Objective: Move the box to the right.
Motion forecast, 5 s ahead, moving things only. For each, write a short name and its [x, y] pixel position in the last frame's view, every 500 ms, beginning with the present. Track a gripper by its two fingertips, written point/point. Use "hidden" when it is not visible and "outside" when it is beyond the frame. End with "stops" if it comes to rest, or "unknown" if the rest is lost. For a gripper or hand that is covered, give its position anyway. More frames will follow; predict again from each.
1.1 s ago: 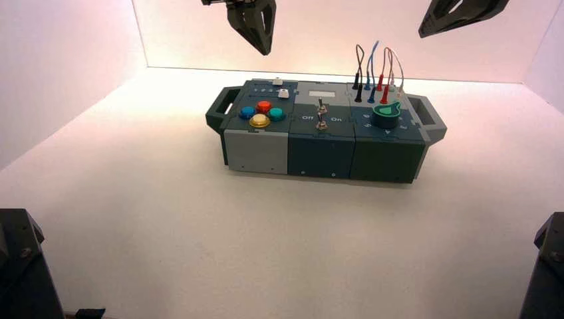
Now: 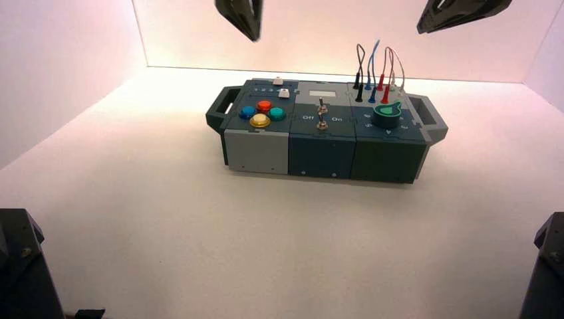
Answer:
control box with buttons and wires: [327, 129] [327, 129] [327, 129] [327, 129] [327, 129] [327, 129] [327, 129] [327, 129] [328, 129] [348, 129] [375, 128]
robot's left gripper: [255, 37]/[255, 37] [210, 6]/[212, 5] [197, 43]/[225, 42] [192, 62]/[231, 61] [194, 89]/[239, 90] [198, 96]/[242, 98] [198, 104]/[242, 106] [207, 109]/[234, 110] [207, 110]/[235, 110] [223, 110]/[250, 111] [254, 108]/[285, 109]
robot's right gripper: [424, 28]/[444, 30] [458, 15]/[503, 28] [466, 51]/[534, 61] [466, 73]/[537, 76] [448, 90]/[520, 93] [438, 99]/[505, 103] [411, 102]/[473, 106] [414, 114]/[463, 118] [424, 122]/[453, 124] [441, 121]/[471, 124] [474, 118]/[504, 120]

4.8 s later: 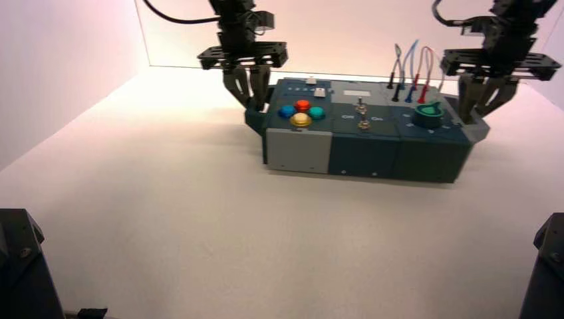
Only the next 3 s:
control box with buttons and wires: [366, 128] [390, 130] [391, 130] [394, 124] [391, 128] stops
robot's left gripper: [244, 108]/[272, 109] [265, 108]/[296, 110] [265, 107]/[298, 108] [267, 91]/[301, 91] [266, 96]/[299, 97] [254, 100]/[298, 106] [258, 60]/[291, 62]
robot's right gripper: [461, 117]/[490, 119] [485, 119]/[515, 120] [472, 114]/[533, 116] [480, 91]/[546, 93] [485, 73]/[553, 74] [487, 71]/[557, 73] [486, 68]/[558, 71]

